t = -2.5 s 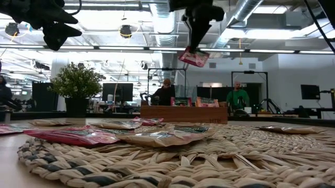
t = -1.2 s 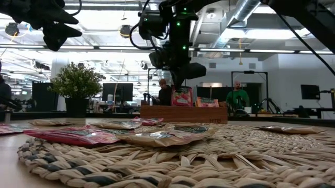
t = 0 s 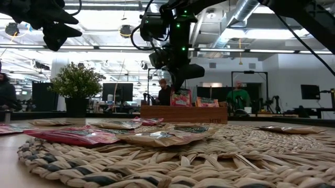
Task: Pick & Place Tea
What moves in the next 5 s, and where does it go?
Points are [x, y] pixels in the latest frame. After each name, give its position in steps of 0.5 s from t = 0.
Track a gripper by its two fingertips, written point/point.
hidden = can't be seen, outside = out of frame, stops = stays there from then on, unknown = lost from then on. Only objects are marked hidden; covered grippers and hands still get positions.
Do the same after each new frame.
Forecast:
pink tea packet: [181, 99] [182, 108] stops
robot's left gripper: [82, 34]/[78, 23] [82, 34]/[78, 23] [82, 34]/[79, 23] [91, 30]/[88, 18] [131, 45]/[131, 36] [145, 70]/[147, 64] [146, 91]/[147, 87] [153, 100]/[153, 99] [148, 110]/[148, 109] [147, 116]/[147, 116] [144, 123]/[143, 123]
robot's right gripper: [177, 90]/[177, 90] [178, 91]/[175, 89] [189, 64]/[187, 61] [223, 47]/[224, 47] [254, 65]/[254, 66] [262, 46]/[262, 51] [271, 37]/[269, 43] [273, 38]/[271, 45] stops

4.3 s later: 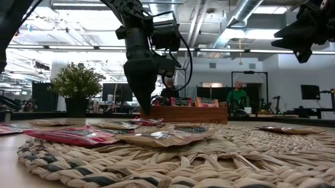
pink tea packet: [147, 122] [144, 123] [148, 118] [151, 114] [159, 102] [183, 60] [182, 69] [182, 83] [183, 93] [182, 95] [182, 98]
robot's left gripper: [147, 115]/[147, 114] [144, 123]/[143, 122] [144, 122]/[144, 123] [145, 119]/[145, 119] [150, 92]/[150, 92] [175, 50]/[175, 50] [176, 52]/[176, 52] [176, 76]/[176, 76] [176, 86]/[176, 86] stops

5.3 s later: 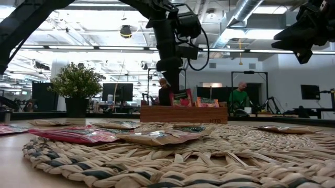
pink tea packet: [181, 100] [184, 100] [184, 101] [182, 108] stops
pink tea packet: [9, 129] [9, 129] [9, 129] [9, 129] [9, 129] [9, 129] [9, 129] [9, 129] [11, 129] [12, 128] [21, 119]
robot's left gripper: [177, 92]/[177, 92] [180, 91]/[180, 91] [180, 91]/[180, 91] [177, 89]/[177, 91] [128, 65]/[127, 63] [71, 78]/[68, 76] [26, 87]/[16, 82] [32, 106]/[17, 103] [24, 130]/[7, 132] [20, 131]/[11, 132] [12, 123]/[12, 123]

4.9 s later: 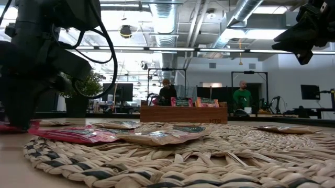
pink tea packet: [13, 126] [79, 68] [139, 50] [159, 49] [161, 50] [162, 51] [157, 53] [162, 51] [149, 55] [154, 53] [161, 53]
robot's left gripper: [10, 129]/[10, 129] [87, 70]/[87, 70] [142, 51]/[142, 51] [161, 50]/[161, 50] [162, 50]/[162, 50] [161, 50]/[161, 50] [157, 53]/[157, 53] [162, 50]/[162, 50] [147, 57]/[147, 57] [155, 53]/[155, 53] [163, 49]/[163, 49]
robot's right gripper: [274, 42]/[272, 48] [274, 42]/[272, 48] [267, 18]/[264, 27] [224, 25]/[223, 34] [179, 27]/[178, 40] [164, 39]/[164, 50] [166, 41]/[166, 51] [166, 40]/[166, 50] [169, 43]/[169, 52] [170, 50]/[170, 58] [169, 54]/[169, 61]

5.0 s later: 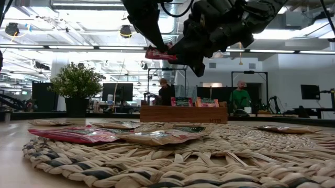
pink tea packet: [161, 53] [160, 52] [158, 51] [158, 51] [157, 56] [170, 79] [178, 93] [181, 97] [184, 102] [185, 103] [186, 104]
robot's left gripper: [163, 49]/[163, 49] [163, 49]/[163, 49] [162, 49]/[162, 49] [162, 49]/[162, 49] [161, 50]/[162, 49] [132, 58]/[132, 60] [116, 72]/[118, 71] [107, 55]/[109, 51] stops
robot's right gripper: [169, 54]/[169, 61] [163, 44]/[163, 52] [163, 47]/[163, 49] [163, 48]/[163, 48] [163, 49]/[163, 49] [171, 71]/[171, 71] [183, 87]/[183, 87] [186, 91]/[186, 91] [185, 93]/[185, 93] stops

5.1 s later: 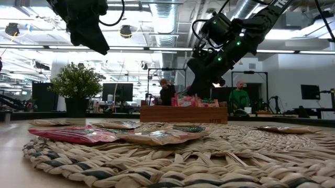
robot's left gripper: [107, 53]/[109, 49] [107, 53]/[109, 49] [107, 53]/[109, 49] [107, 53]/[108, 48] [105, 53]/[108, 45] [105, 61]/[108, 52] [122, 70]/[124, 63] [116, 90]/[115, 83] [108, 90]/[99, 85] [120, 98]/[108, 93] [117, 127]/[108, 127]
robot's right gripper: [188, 94]/[188, 94] [188, 94]/[188, 94] [186, 94]/[189, 95] [197, 86]/[198, 86] [245, 68]/[243, 71] [263, 58]/[262, 60] [273, 23]/[272, 27] [279, 20]/[277, 25] [276, 22]/[273, 27] [274, 24]/[272, 29] [274, 27]/[272, 32]

